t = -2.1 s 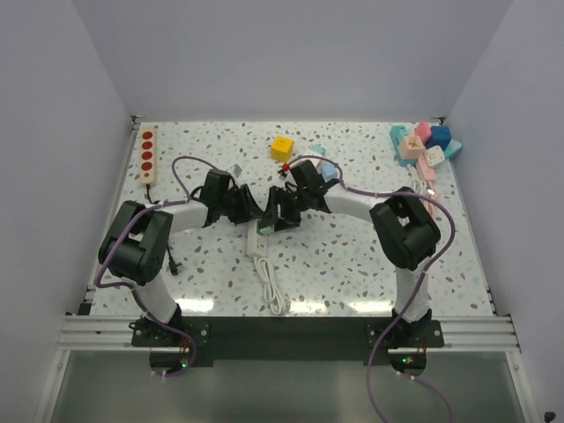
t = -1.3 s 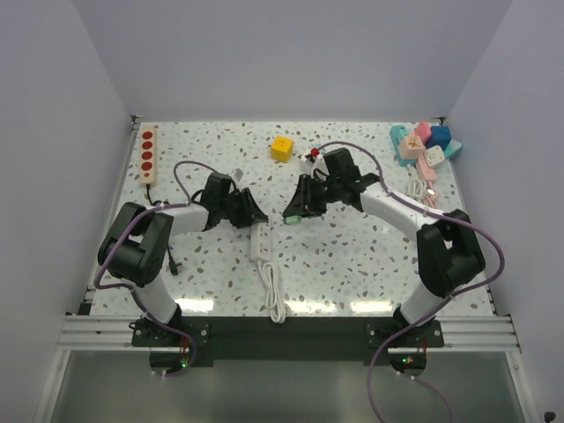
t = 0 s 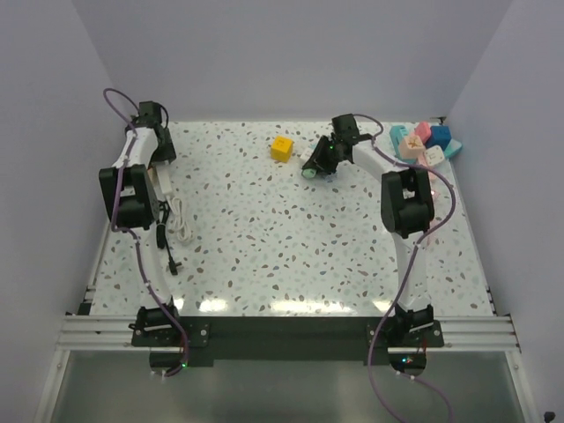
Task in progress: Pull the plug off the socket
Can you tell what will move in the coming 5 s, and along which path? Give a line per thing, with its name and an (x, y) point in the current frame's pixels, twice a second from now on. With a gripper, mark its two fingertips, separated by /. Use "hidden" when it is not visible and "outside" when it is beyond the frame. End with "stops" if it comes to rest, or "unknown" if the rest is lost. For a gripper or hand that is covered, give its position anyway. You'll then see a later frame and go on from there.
green plug: (309, 173) (303, 163) stops
teal power strip: (402, 145) (402, 145) (402, 145) (402, 145) (402, 146) hidden hidden (323, 226) (319, 238) (318, 239) (312, 238)
peach cube plug: (412, 146) (412, 146) (412, 146) hidden (411, 147) hidden hidden hidden (312, 244) (312, 243) (308, 241)
teal plug: (403, 135) (403, 135) (403, 135) (403, 135) (403, 135) hidden hidden hidden hidden (325, 228) hidden
robot's left gripper: (152, 166)/(169, 162) (153, 167)/(181, 157) (195, 193)/(220, 184) (207, 199)/(230, 191) (210, 199)/(232, 191) (210, 203)/(233, 194) (209, 213)/(232, 205) (209, 223)/(232, 215) (209, 227)/(232, 219) (209, 229)/(232, 221) (209, 236)/(232, 229)
robot's right gripper: (305, 169)/(311, 172) (291, 149)/(308, 163) (347, 135)/(372, 149) (402, 166)/(426, 178) (400, 194)/(413, 200) (370, 205)/(376, 206) (318, 259)/(325, 260) (284, 301)/(290, 300) (268, 263)/(297, 256) (315, 216)/(346, 225) (306, 224)/(332, 235)

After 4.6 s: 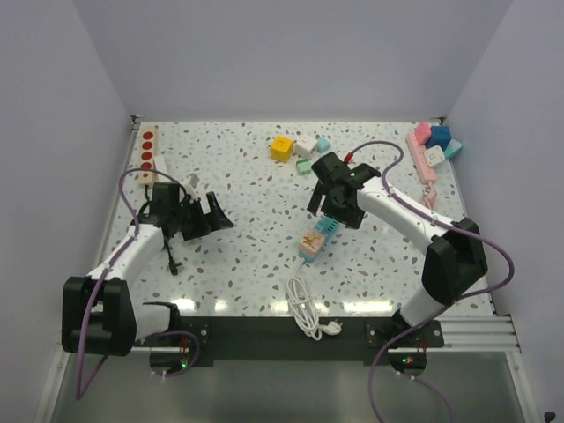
teal power strip: (318, 239) (311, 237) (282, 234) (274, 234) (274, 234) (273, 234) (264, 233) (259, 238) (255, 238) (253, 240) (255, 233)
peach cube plug: (312, 242) (307, 240) (285, 238) (279, 238) (279, 239) (279, 240) (272, 239) (269, 243) (268, 241) (297, 212) (315, 179)
teal plug: (325, 228) hidden (269, 222) (269, 222) hidden hidden hidden hidden (259, 225) (259, 228) (260, 221)
robot's left gripper: (209, 232)/(232, 224) (210, 237)/(232, 230) (213, 238)/(234, 230) (214, 234)/(235, 226) (218, 233)/(237, 223) (221, 230)/(239, 218) (236, 230)/(253, 216) (252, 228)/(267, 214) (260, 220)/(265, 214) (255, 222)/(261, 217) (257, 213)/(263, 209)
robot's right gripper: (317, 213)/(346, 225) (303, 226)/(326, 236) (249, 215)/(274, 214) (268, 204)/(297, 198) (270, 243)/(297, 229) (272, 251)/(288, 243) (262, 250)/(279, 244) (257, 252)/(274, 248) (256, 247)/(272, 246) (288, 217)/(303, 217) (304, 183)/(321, 186)

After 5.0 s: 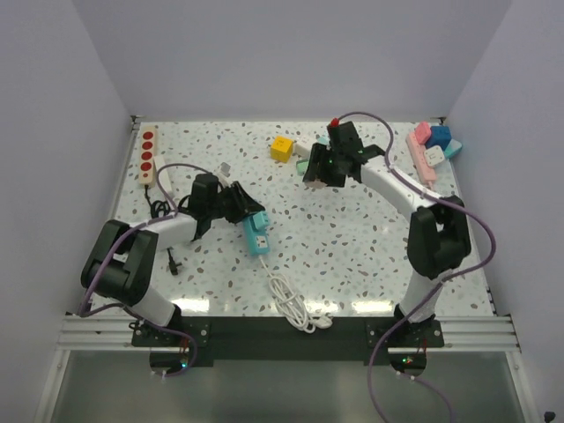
teal power strip: (255, 233) (253, 235) (253, 236) (258, 237) (268, 233) (272, 234) (274, 236) (267, 233) (215, 173) (178, 171) (176, 172)
peach cube plug: (316, 176) (321, 153) (323, 156) (323, 156) (323, 156) (323, 156) (323, 156) (323, 156) (323, 156) (323, 156) hidden
teal plug: (260, 220) (258, 224) (259, 224) (263, 226) (273, 224) hidden (280, 226) (306, 201) (338, 182) (327, 170) (315, 163)
robot's left gripper: (257, 212)/(263, 208) (255, 215)/(262, 211) (256, 216)/(262, 212) (262, 219)/(268, 215) (276, 215)/(282, 212) (280, 213)/(286, 210) (281, 219)/(287, 216) (278, 220)/(284, 217) (217, 156)/(224, 153) (174, 156)/(183, 154) (168, 165)/(189, 157)
robot's right gripper: (306, 180)/(323, 183) (311, 152)/(326, 158) (309, 152)/(333, 161) (288, 179)/(312, 177) (268, 223)/(288, 217) (269, 230)/(281, 228) (275, 231)/(281, 230) (314, 193)/(320, 193) (333, 183)/(341, 185) (322, 167)/(329, 170) (311, 160)/(317, 163)

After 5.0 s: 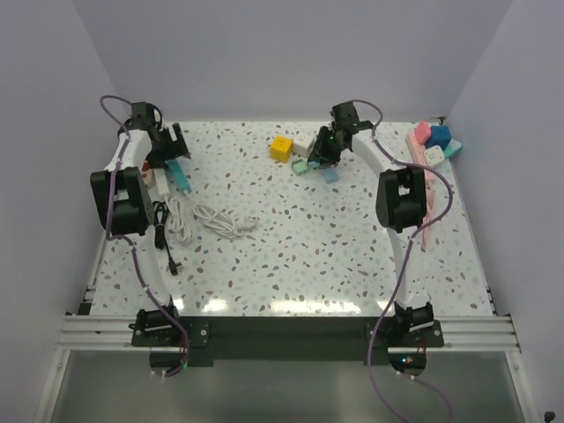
pink power strip: (421, 158) (421, 158) (421, 158) (421, 158) (421, 158) (421, 158) (420, 158) (410, 160) (374, 176) (353, 207) (335, 235)
pink plug: (423, 132) (423, 132) (423, 132) (423, 132) hidden hidden (423, 132) (419, 135) (396, 156) (372, 186) (352, 211)
flat white plug: (434, 156) (434, 156) (434, 156) (434, 156) hidden hidden hidden hidden hidden hidden (342, 239)
robot's left gripper: (168, 165)/(190, 156) (213, 167)/(219, 165) (238, 200)/(238, 200) (206, 227)/(206, 227) (184, 225)/(185, 224) (191, 204)/(214, 191) (191, 210)/(214, 197) (196, 223)/(212, 213) (196, 223)/(213, 212) (200, 230)/(217, 220) (202, 235)/(219, 225)
robot's right gripper: (310, 161)/(317, 164) (307, 156)/(330, 165) (300, 175)/(326, 179) (338, 174)/(366, 182) (394, 168)/(421, 182) (414, 181)/(441, 192) (407, 195)/(432, 207) (403, 201)/(412, 205) (335, 215)/(344, 216) (291, 278)/(300, 276) (272, 306)/(296, 292)

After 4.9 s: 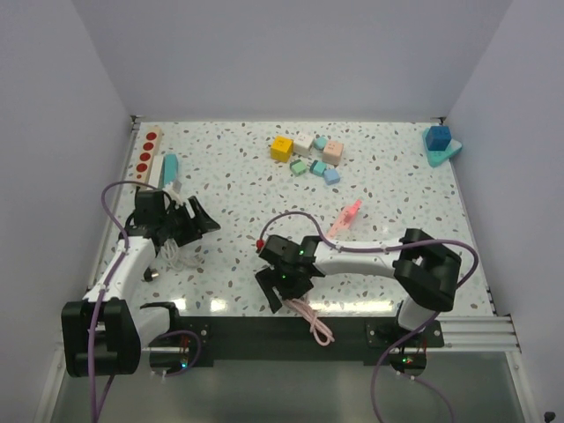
pink power strip: (335, 234) (335, 235) (335, 235) (329, 233) (313, 226) (307, 224) (304, 223) (299, 225) (283, 225) (273, 221) (278, 215)
pink plug: (352, 211) (352, 211) (352, 211) (343, 209) (322, 202) (316, 199) (316, 199) (320, 200) (305, 183) (293, 182) (290, 183)
flat white plug: (342, 239) (342, 239) (342, 239) (337, 237) (325, 232) (321, 230) (318, 232) (314, 233) (299, 231) (288, 227) (294, 223)
robot's left gripper: (202, 235)/(219, 226) (205, 232)/(222, 223) (222, 234)/(239, 227) (241, 225)/(257, 221) (274, 222)/(290, 222) (292, 216)/(307, 217) (301, 219)/(307, 219) (296, 220)/(302, 219) (280, 220)/(286, 219) (269, 218)/(275, 217) (274, 212)/(280, 210)
robot's right gripper: (273, 310)/(293, 298) (319, 197)/(350, 201) (344, 197)/(365, 203) (347, 214)/(351, 215) (316, 202)/(320, 203) (307, 199)/(311, 200) (308, 198)/(311, 199) (314, 201)/(317, 201) (300, 183)/(304, 184) (297, 166)/(318, 174) (288, 212)/(307, 213)

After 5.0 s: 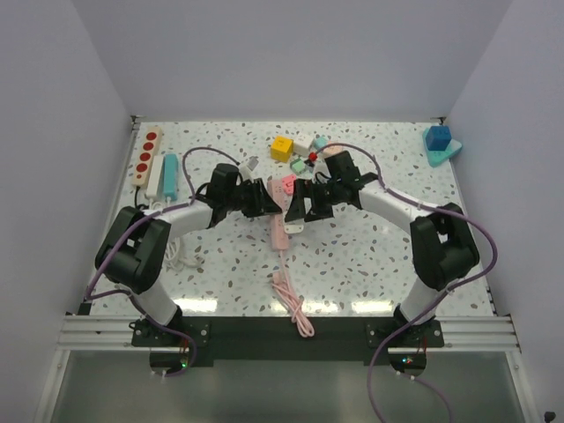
pink power strip: (279, 215) (279, 217) (271, 218) (247, 200) (217, 178) (204, 181) (194, 182) stops
flat white plug: (294, 223) (293, 225) (297, 224) (310, 199) (312, 170) (311, 166) stops
robot's left gripper: (275, 211)/(281, 210) (277, 212)/(282, 211) (274, 215)/(280, 214) (252, 209)/(259, 208) (201, 165)/(209, 164) (183, 178)/(200, 175) (191, 156)/(215, 147) (247, 176)/(264, 169) (255, 169)/(271, 160) (256, 171)/(271, 162) (260, 179)/(274, 170)
robot's right gripper: (286, 219)/(305, 219) (284, 229)/(287, 229) (285, 231)/(288, 230) (304, 204)/(307, 205) (303, 164)/(306, 165) (297, 151)/(315, 162) (354, 119)/(381, 132) (385, 147)/(413, 151) (367, 124)/(394, 124) (399, 143)/(425, 142) (415, 126)/(443, 129)

